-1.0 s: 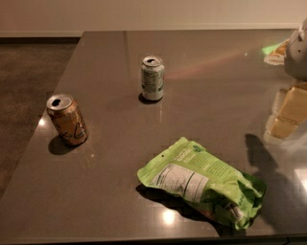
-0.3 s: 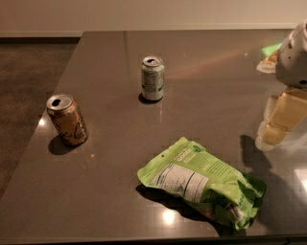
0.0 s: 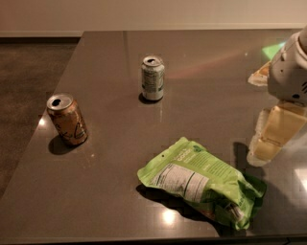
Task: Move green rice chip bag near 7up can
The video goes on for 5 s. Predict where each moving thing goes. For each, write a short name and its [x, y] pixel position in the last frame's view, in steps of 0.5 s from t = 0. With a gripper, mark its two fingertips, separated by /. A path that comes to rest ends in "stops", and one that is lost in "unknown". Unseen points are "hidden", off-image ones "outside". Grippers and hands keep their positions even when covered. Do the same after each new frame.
green rice chip bag: [202, 183] [202, 183] [202, 183] [202, 183] [202, 183] [202, 183] [203, 180] [203, 174] [204, 165] [200, 142] [198, 123]
robot gripper: [255, 161]/[250, 80] [245, 187]/[240, 101] [236, 210]/[231, 118] [227, 227]/[224, 131] [219, 233]/[218, 138] [210, 226]/[216, 140] [203, 210]/[213, 150] [200, 194]/[210, 160] [203, 179]/[209, 161] [199, 154]/[205, 138] [198, 135]/[203, 120]

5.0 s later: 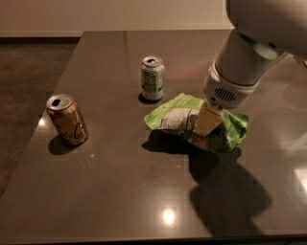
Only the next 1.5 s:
green rice chip bag: [198, 123] [195, 114] [193, 109] [192, 107]
robot gripper: [198, 135]/[203, 120] [196, 125]/[201, 111] [195, 118]/[200, 106] [194, 116]/[199, 104]

